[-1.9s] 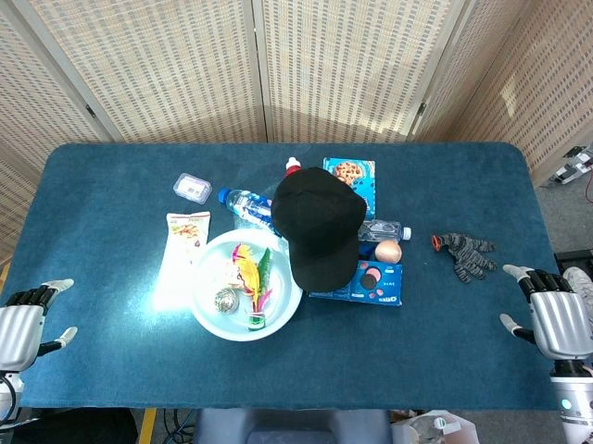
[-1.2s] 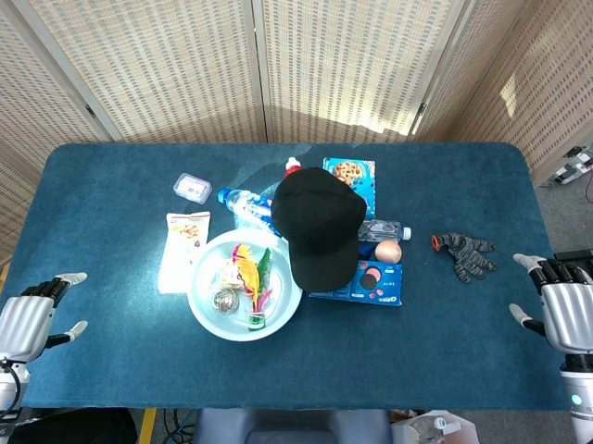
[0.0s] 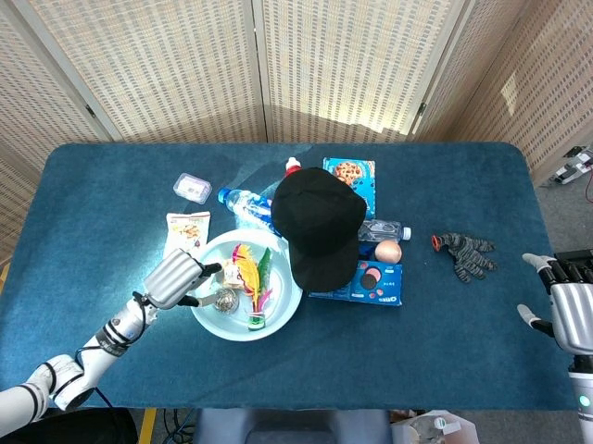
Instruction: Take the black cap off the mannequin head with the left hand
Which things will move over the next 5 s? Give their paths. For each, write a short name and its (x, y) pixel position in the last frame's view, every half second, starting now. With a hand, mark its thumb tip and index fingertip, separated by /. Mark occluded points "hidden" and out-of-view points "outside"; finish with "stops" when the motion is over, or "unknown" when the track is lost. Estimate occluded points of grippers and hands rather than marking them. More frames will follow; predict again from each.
black baseball cap: (319, 227) (319, 227) (319, 227) (319, 227) (319, 227) (320, 227) (321, 227) (318, 222) (317, 222) (316, 217) (312, 214)
left robot hand: (220, 296)/(222, 277) (251, 298)/(260, 278) (271, 292)/(277, 275) (283, 295)/(290, 274) (297, 294)/(301, 271) (304, 293)/(307, 272) (307, 292)/(308, 270) (301, 286)/(302, 260) (291, 280)/(293, 250) (275, 270)/(277, 238) (258, 252)/(258, 225)
right robot hand: (519, 306)/(524, 256) (521, 309)/(525, 258) (528, 313)/(536, 263) (534, 317)/(542, 266) (538, 318)/(546, 267) (543, 321)/(553, 270) (544, 322)/(553, 271) (544, 321)/(553, 270) (540, 321)/(549, 270) (533, 320)/(540, 269) (526, 318)/(533, 267)

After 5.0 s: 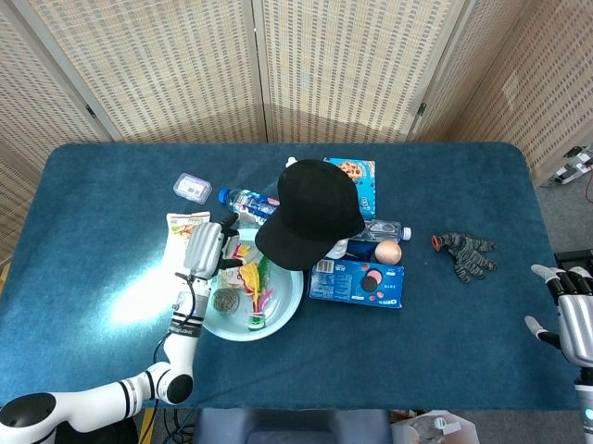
black baseball cap: (312, 214) (310, 216) (314, 218) (318, 216) (322, 208) (322, 195) (297, 167) (246, 153) (186, 163) (138, 191) (129, 205)
left robot hand: (258, 252)/(258, 225) (251, 240)/(247, 228) (263, 253)/(259, 237) (267, 246)/(264, 235) (276, 229)/(272, 217) (287, 209)/(283, 199) (292, 181)/(288, 171) (244, 150)/(239, 142) (182, 161)/(176, 153) (132, 186)/(127, 179) (130, 217)/(124, 210)

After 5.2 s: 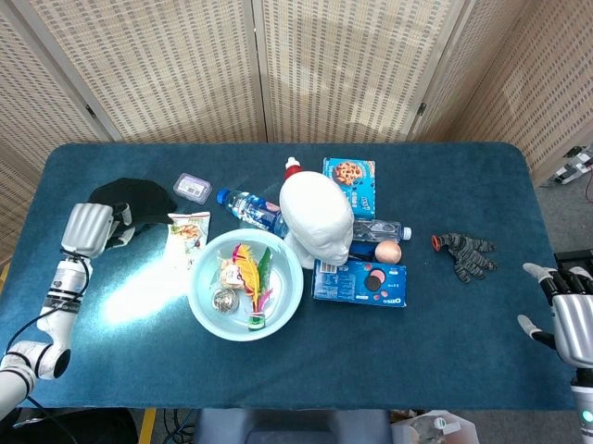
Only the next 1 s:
black baseball cap: (129, 208) (129, 221) (126, 233)
left robot hand: (133, 229)/(128, 222) (128, 256)/(124, 248) (109, 292)/(116, 239)

